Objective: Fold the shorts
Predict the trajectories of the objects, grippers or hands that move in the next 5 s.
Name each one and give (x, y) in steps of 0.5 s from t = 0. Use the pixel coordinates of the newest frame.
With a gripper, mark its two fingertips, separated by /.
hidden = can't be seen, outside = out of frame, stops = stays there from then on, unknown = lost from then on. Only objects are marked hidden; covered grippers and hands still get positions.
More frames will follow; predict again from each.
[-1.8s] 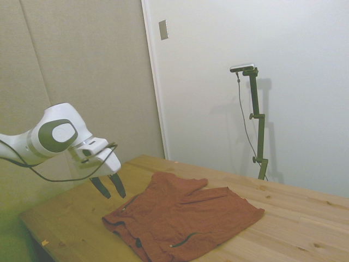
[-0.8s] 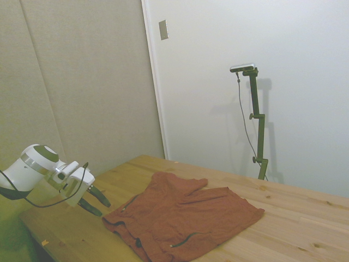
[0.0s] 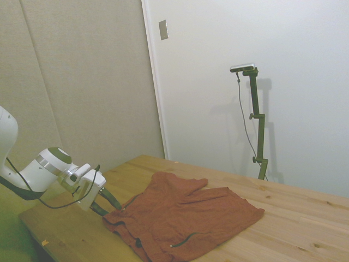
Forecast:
rust-red shorts: (181, 217) (181, 217) (179, 217) (176, 217) (173, 217) (173, 218) (172, 218) (174, 220) (175, 221) stops
gripper: (119, 207)/(112, 216) (119, 209)/(112, 217) (117, 213)/(113, 217) (113, 215)/(113, 215) (103, 217)/(103, 217) (107, 206)/(107, 206) (122, 198)/(122, 198) (136, 194)/(136, 194) (141, 211)/(141, 211) (138, 220)/(138, 220) (144, 238)/(144, 238)

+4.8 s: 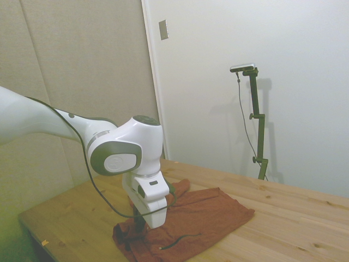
gripper: (140, 231)/(140, 231) (150, 244)/(150, 244) (154, 249)/(150, 242) (156, 254)/(148, 239) (159, 248)/(145, 228) (151, 206)/(136, 200) (141, 195)/(128, 202) (131, 192)/(120, 201) (136, 193)/(125, 202) (133, 193)/(123, 202) (151, 193)/(143, 199)

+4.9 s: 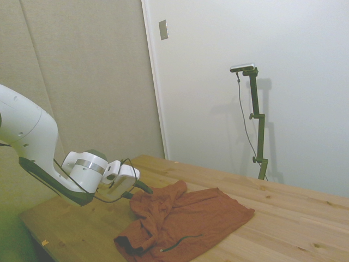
rust-red shorts: (176, 223) (176, 222) (177, 222) (178, 220) (179, 219) (186, 220) (193, 223) (201, 226) (208, 229) stops
gripper: (151, 192)/(142, 199) (148, 196)/(145, 199) (146, 198)/(146, 199) (153, 184)/(153, 184) (169, 170)/(169, 170) (196, 170)/(196, 170) (219, 175)/(219, 175) (234, 193)/(234, 193) (253, 208)/(252, 208) (251, 216)/(243, 211) (247, 217)/(228, 208)

